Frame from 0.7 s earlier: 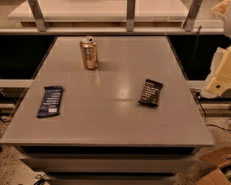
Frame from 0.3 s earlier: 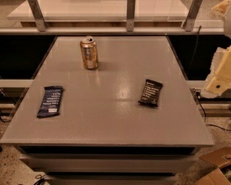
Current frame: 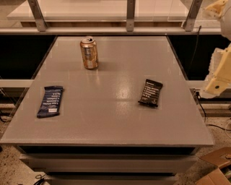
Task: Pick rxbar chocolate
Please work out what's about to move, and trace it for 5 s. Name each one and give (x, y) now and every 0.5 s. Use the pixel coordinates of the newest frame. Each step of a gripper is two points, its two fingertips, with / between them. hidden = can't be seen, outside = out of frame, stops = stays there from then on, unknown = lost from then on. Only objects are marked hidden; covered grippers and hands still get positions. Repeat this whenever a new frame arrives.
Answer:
black chocolate rxbar: (151, 93) (151, 93) (151, 93) (151, 93) (151, 93) (151, 93) (151, 93) (151, 93) (151, 93) (151, 93) (154, 98)
robot gripper: (202, 13)/(201, 97) (166, 27)/(186, 100) (144, 41)/(174, 103) (133, 50)/(167, 105) (133, 50)/(167, 104) (134, 54)/(171, 103) (134, 60)/(174, 104) (134, 71)/(173, 105) (134, 81)/(172, 107) (137, 89)/(170, 106) (148, 92)/(164, 102)

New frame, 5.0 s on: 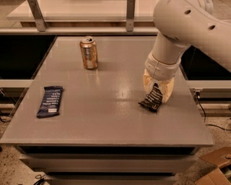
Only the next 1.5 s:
black chocolate rxbar: (154, 98) (145, 92) (141, 83) (140, 77)
robot gripper: (148, 92)/(164, 102) (140, 86)/(155, 96) (136, 76)/(151, 87) (135, 69)/(150, 81)

